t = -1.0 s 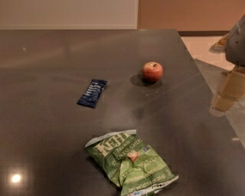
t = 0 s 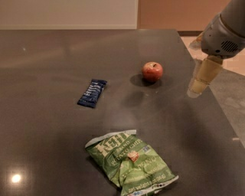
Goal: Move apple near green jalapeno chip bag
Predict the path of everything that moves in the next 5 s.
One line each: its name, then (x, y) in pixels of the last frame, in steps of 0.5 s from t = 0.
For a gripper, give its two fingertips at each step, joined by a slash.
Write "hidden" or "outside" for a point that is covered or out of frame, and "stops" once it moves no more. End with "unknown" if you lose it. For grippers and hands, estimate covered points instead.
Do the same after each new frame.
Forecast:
red apple: (152, 72) (152, 72) (152, 72) (152, 72) (152, 72) (152, 72) (153, 73) (152, 79) (150, 89) (150, 104) (152, 114)
robot gripper: (192, 95)/(190, 47) (175, 88)/(176, 48) (162, 83)/(165, 49) (156, 82)/(160, 50) (152, 83)/(156, 52) (150, 81)/(152, 61) (151, 82)/(150, 66) (152, 87)/(148, 70) (151, 100)/(144, 78) (153, 117)/(142, 92) (155, 128)/(144, 102)

